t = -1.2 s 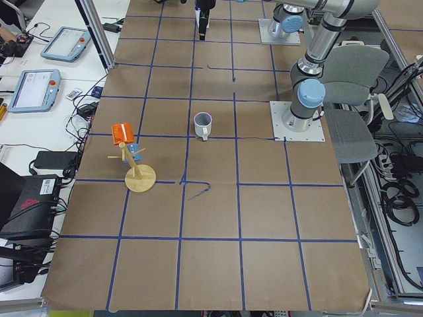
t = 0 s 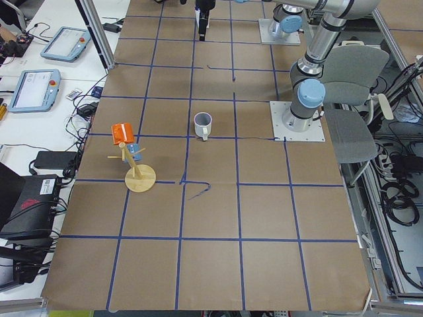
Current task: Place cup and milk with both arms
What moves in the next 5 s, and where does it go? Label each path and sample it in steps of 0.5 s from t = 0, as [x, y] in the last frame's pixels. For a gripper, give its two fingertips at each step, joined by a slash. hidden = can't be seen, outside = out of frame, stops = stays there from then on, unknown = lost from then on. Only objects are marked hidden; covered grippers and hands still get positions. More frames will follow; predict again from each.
white mug: [203, 125] [203, 125] [203, 125] [203, 125] [203, 125] [203, 125] [203, 125] [201, 122] [205, 105] [217, 75] [219, 59]
robot's left gripper: [202, 42]/[204, 29] [202, 43]/[204, 30] [202, 43]/[204, 30] [202, 49]/[205, 36] [198, 88]/[201, 74] [203, 115]/[205, 102] [205, 120]/[206, 111] [204, 116]/[204, 116] [198, 95]/[197, 94] [214, 59]/[214, 58] [216, 50]/[216, 49]
robot's right gripper: outside outside outside outside outside outside [199, 1]/outside [198, 6]/outside [199, 8]/[198, 2] [199, 6]/[198, 3] outside

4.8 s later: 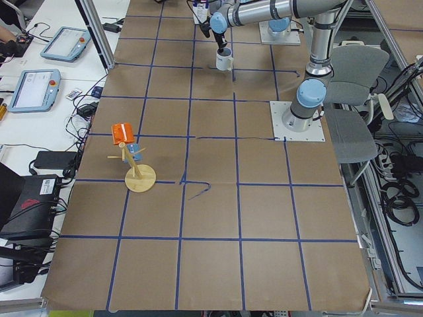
white mug: [224, 59] [213, 60] [202, 60] [198, 61] stops
blue and white milk carton: [201, 9] hidden hidden hidden [193, 18] [192, 28] [191, 35] [190, 41] [189, 44] stops
robot's left gripper: [221, 53]/[220, 52] [205, 48]/[205, 48] [196, 53]/[196, 53] [194, 55]/[192, 50] [196, 51]/[192, 40] [212, 42]/[211, 30] [209, 43]/[210, 30] [204, 48]/[207, 34] stops
robot's right gripper: [199, 4]/[198, 2] outside outside [191, 4]/[191, 2] [191, 11]/[191, 10] [190, 24]/[191, 23] [189, 35]/[190, 34] [189, 40]/[190, 39] [190, 42]/[191, 38] [186, 37]/[187, 30] [179, 4]/outside

